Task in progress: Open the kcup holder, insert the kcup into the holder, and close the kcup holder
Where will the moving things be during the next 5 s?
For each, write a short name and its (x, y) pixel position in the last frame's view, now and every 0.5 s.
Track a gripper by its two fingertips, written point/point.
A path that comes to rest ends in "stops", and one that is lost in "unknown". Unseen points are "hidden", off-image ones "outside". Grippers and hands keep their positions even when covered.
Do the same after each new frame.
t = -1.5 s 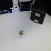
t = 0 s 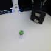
black k-cup holder drawer with silver handle: (38, 13) (38, 13) (38, 13) (38, 13) (38, 13) (38, 13) (38, 13) (38, 14) (38, 16) (37, 18) (37, 19)
robot gripper: (33, 7)/(41, 8) (34, 9)/(42, 11) (36, 11)/(42, 13) (35, 13)/(42, 15) (35, 15)/(41, 17) (35, 15)/(41, 17) (35, 15)/(40, 17) (35, 17)/(40, 19) (34, 19)/(39, 21) (33, 22)/(39, 25) (32, 24)/(38, 28)

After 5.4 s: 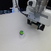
robot gripper: (31, 26)/(38, 29) (29, 26)/(37, 32) (26, 27)/(32, 36) (22, 28)/(26, 39) (20, 31)/(23, 42) (21, 31)/(23, 42) (22, 29)/(24, 40) (22, 28)/(24, 38) (21, 29)/(24, 38) (21, 31)/(23, 40) (21, 32)/(23, 40)

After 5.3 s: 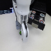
white k-cup with green lid: (22, 34) (22, 35) (25, 29) (29, 23) (34, 17) (38, 13) (39, 12) (39, 13) (39, 14) (39, 13) (38, 13)
robot gripper: (21, 32)/(22, 40) (21, 33)/(22, 39) (25, 26)/(26, 32) (28, 19)/(31, 25) (32, 14)/(36, 18) (36, 10)/(40, 12) (38, 9)/(42, 11) (38, 10)/(42, 12) (38, 11)/(42, 12) (37, 11)/(41, 12) (37, 11)/(41, 12)

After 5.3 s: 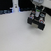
white k-cup with green lid: (38, 13) (38, 14) (38, 15) (37, 16) (37, 17) (37, 17) (37, 17) (37, 17) hidden hidden hidden
robot gripper: (36, 10)/(40, 12) (36, 11)/(41, 13) (36, 13)/(40, 14) (36, 14)/(40, 16) (35, 15)/(41, 17) (35, 14)/(43, 16) (33, 14)/(43, 16) (31, 17)/(41, 20) (31, 24)/(40, 27) (31, 26)/(40, 29) (32, 26)/(40, 28)

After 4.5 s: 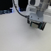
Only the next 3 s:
black k-cup holder drawer with silver handle: (37, 20) (37, 19) (37, 18) (38, 16) (38, 15) (38, 14) (38, 13)
robot gripper: (31, 26)/(40, 29) (32, 26)/(40, 28) (35, 25)/(43, 26) (38, 23)/(45, 22) (40, 20)/(46, 19) (41, 18)/(47, 17) (42, 17)/(47, 15)

